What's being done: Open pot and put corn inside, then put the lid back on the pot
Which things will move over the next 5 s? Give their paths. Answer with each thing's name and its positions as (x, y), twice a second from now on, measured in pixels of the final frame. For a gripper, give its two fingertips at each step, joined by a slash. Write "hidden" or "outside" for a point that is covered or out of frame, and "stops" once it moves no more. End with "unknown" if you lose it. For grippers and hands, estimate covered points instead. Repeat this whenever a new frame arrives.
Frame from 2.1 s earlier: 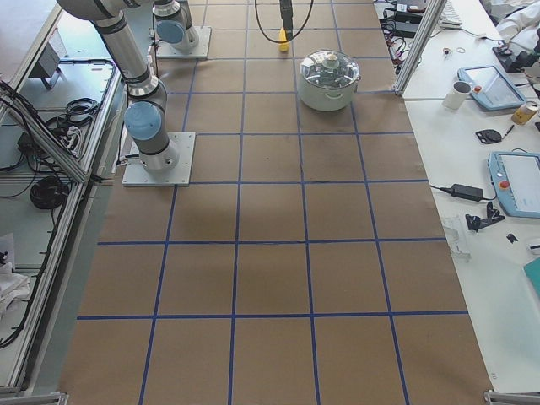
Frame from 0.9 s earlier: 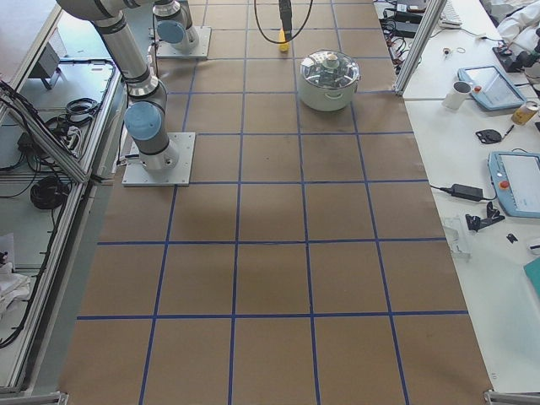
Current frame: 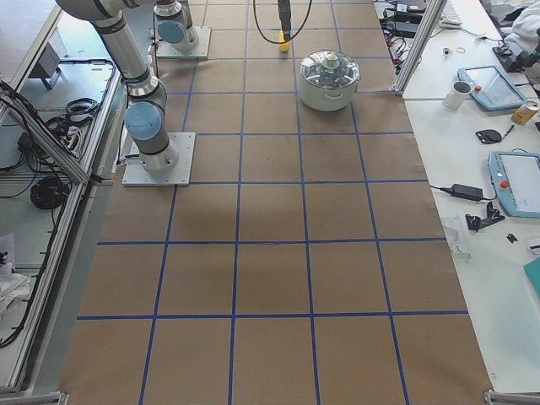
robot's left gripper: outside outside outside (271, 1)/(290, 2) (274, 11)/(292, 12) (275, 26)/(292, 26) (275, 35)/(292, 35) (277, 38)/(294, 38) (276, 39)/(293, 39) stops

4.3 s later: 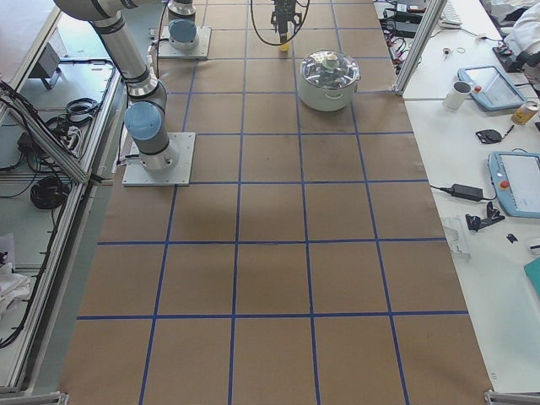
robot's right gripper: (283, 29)/(284, 44) (282, 29)/(284, 44) (282, 29)/(284, 43) (282, 29)/(284, 43) (282, 29)/(284, 43) (282, 29)/(284, 43) (282, 29)/(284, 43) (282, 29)/(284, 43) (292, 30)/(294, 45) (328, 33)/(329, 50) (333, 42)/(335, 57)

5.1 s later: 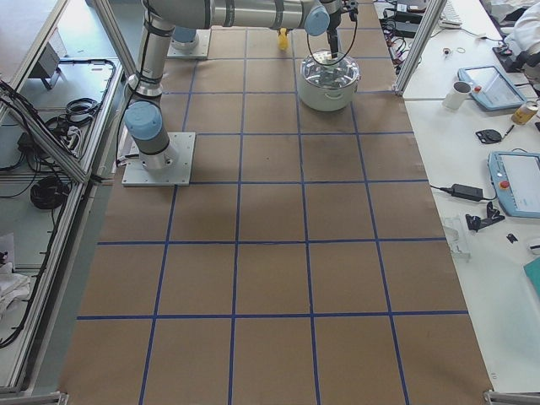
yellow corn cob: (283, 39) (282, 36) (281, 34) (281, 30) (292, 15) (305, 15) (320, 25) (334, 34) (338, 49) (338, 56) (337, 61)
glass pot lid: (330, 68) (331, 67) (332, 65) (332, 62) (322, 52) (313, 49) (303, 51) (293, 52) stops
robot's left gripper: (278, 45)/(284, 45) (278, 44)/(284, 44) (277, 44)/(282, 44) (275, 38)/(280, 38) (284, 20)/(290, 20) (299, 13)/(305, 13) (309, 20)/(316, 19) (328, 37)/(335, 35) (335, 53)/(342, 52) (333, 59)/(340, 57) (332, 64)/(339, 62)
robot's right gripper: (332, 47)/(335, 61) (332, 56)/(335, 69) (332, 61)/(335, 69) (335, 54)/(338, 61) (329, 37)/(332, 44) (304, 34)/(306, 42) (296, 38)/(298, 46) stops

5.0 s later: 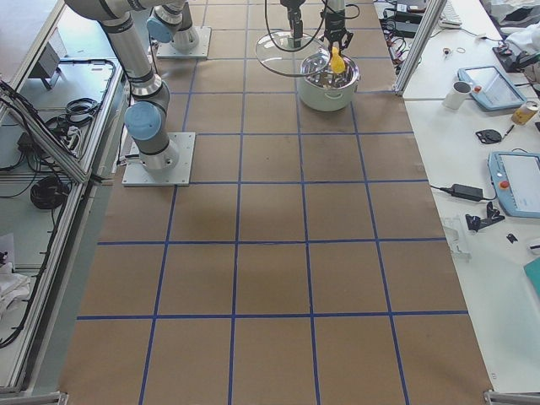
yellow corn cob: (337, 61) (334, 67) (331, 73) (329, 79) stops
glass pot lid: (293, 52) (293, 52) (293, 52) (294, 52) (304, 52) (314, 52) (323, 53) (325, 59) (327, 63) (329, 65) (330, 67)
robot's left gripper: (332, 63)/(339, 62) (331, 66)/(338, 65) (331, 67)/(339, 65) (325, 64)/(345, 60) (325, 51)/(346, 46) (316, 23)/(337, 21) (300, 7)/(320, 8) (293, 7)/(311, 11) stops
robot's right gripper: (296, 40)/(298, 48) (296, 40)/(298, 48) (296, 39)/(298, 47) (296, 39)/(298, 47) (298, 39)/(301, 48) (315, 42)/(318, 50) (325, 42)/(327, 50) (328, 49)/(330, 56) (330, 56)/(332, 63) stops

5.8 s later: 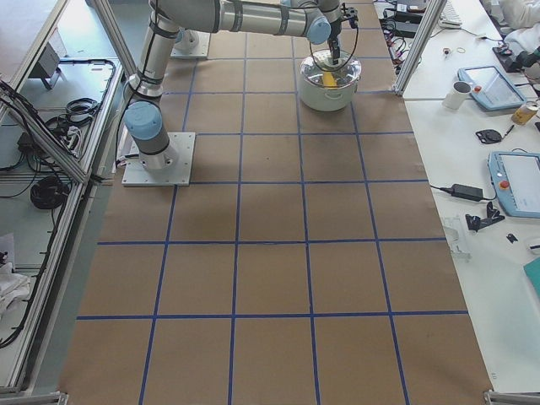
robot's left gripper: (295, 4)/(306, 12) outside outside outside outside outside stops
robot's right gripper: (334, 60)/(337, 67) (334, 60)/(336, 67) (334, 60)/(336, 67) (334, 60)/(336, 67) (333, 60)/(335, 67) (333, 60)/(335, 67) (331, 61)/(333, 68) (331, 62)/(333, 69) (331, 57)/(335, 68) (325, 43)/(328, 57) (295, 34)/(295, 50)

